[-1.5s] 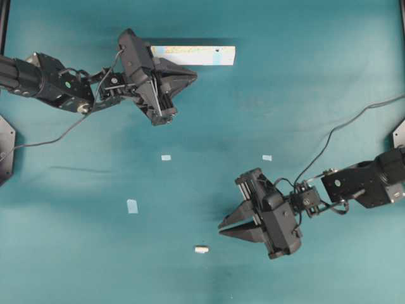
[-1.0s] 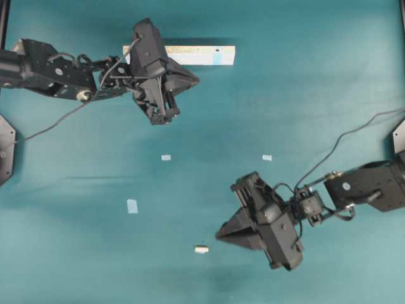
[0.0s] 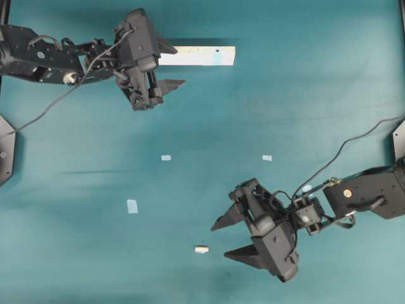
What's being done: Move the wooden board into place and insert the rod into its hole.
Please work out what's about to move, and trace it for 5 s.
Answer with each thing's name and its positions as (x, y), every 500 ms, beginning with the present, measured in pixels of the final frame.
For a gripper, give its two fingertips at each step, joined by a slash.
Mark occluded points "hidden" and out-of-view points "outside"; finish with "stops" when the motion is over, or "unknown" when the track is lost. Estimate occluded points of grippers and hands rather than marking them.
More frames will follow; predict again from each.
white wooden board with hole: (180, 55) (180, 55) (180, 55) (180, 55) (184, 57) (188, 60) (197, 73) (216, 132) (225, 147) (224, 147) (221, 146)
robot's left gripper: (172, 47)/(182, 87) (164, 33)/(172, 74) (159, 36)/(167, 75) (158, 29)/(166, 67) (162, 36)/(169, 72) (165, 52)/(167, 63) (180, 72)/(182, 84) (199, 132)/(200, 144) (206, 144)/(207, 156) (201, 145)/(202, 156) (202, 143)/(203, 154)
robot's right gripper: (229, 267)/(211, 233) (226, 267)/(209, 232) (227, 266)/(210, 231) (226, 262)/(210, 227) (225, 258)/(209, 223) stops

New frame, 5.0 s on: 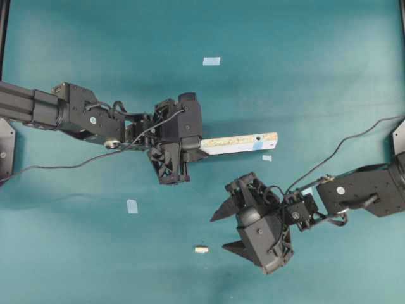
robot's left gripper: (202, 143)/(203, 154) (200, 143)/(201, 155) (198, 136)/(201, 163) (195, 138)/(197, 165) (189, 140)/(191, 167) stops
robot's right gripper: (225, 257)/(209, 222) (225, 257)/(209, 222) (225, 257)/(209, 222) (221, 256)/(208, 221) (197, 257)/(197, 222) (185, 261)/(187, 225) (181, 262)/(184, 231) (183, 263)/(187, 233) (183, 259)/(186, 238) (183, 257)/(186, 238) (186, 250)/(187, 245)

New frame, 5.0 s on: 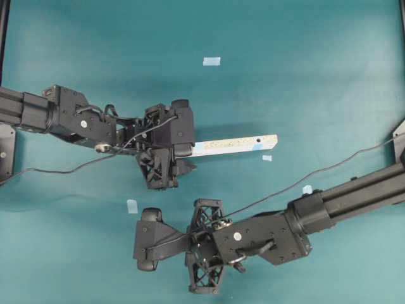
short wooden rod: hidden hidden (206, 198) (221, 182) (242, 157) (253, 135) (256, 119) (259, 115) (258, 124) (258, 134) (256, 138)
robot's left gripper: (190, 142)/(191, 168) (189, 142)/(191, 168) (190, 142)/(191, 168) (189, 144)/(191, 170) (191, 140)/(193, 167) (193, 136)/(196, 162) stops
robot's right gripper: (186, 249)/(187, 245) (179, 246)/(180, 241) (184, 211)/(185, 206) (221, 179)/(221, 174) (241, 159)/(241, 154) (256, 137)/(255, 132) (261, 122)/(260, 117) (264, 117)/(264, 113) (264, 126)/(263, 122) (263, 135)/(262, 130) (261, 138)/(260, 134)

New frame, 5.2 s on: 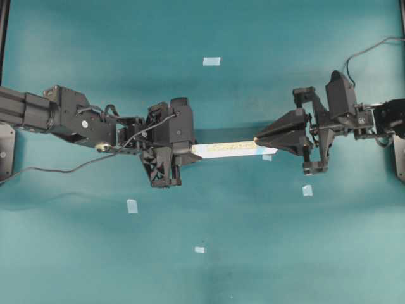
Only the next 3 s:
short wooden rod: (256, 139) (256, 142) (258, 144) (263, 144) (261, 147) stops
robot's right gripper: (261, 140)/(260, 136) (261, 146)/(261, 142) (263, 151)/(262, 146) (270, 152)/(269, 148) (268, 157)/(267, 153) (270, 155)/(270, 151) (269, 173)/(266, 138)

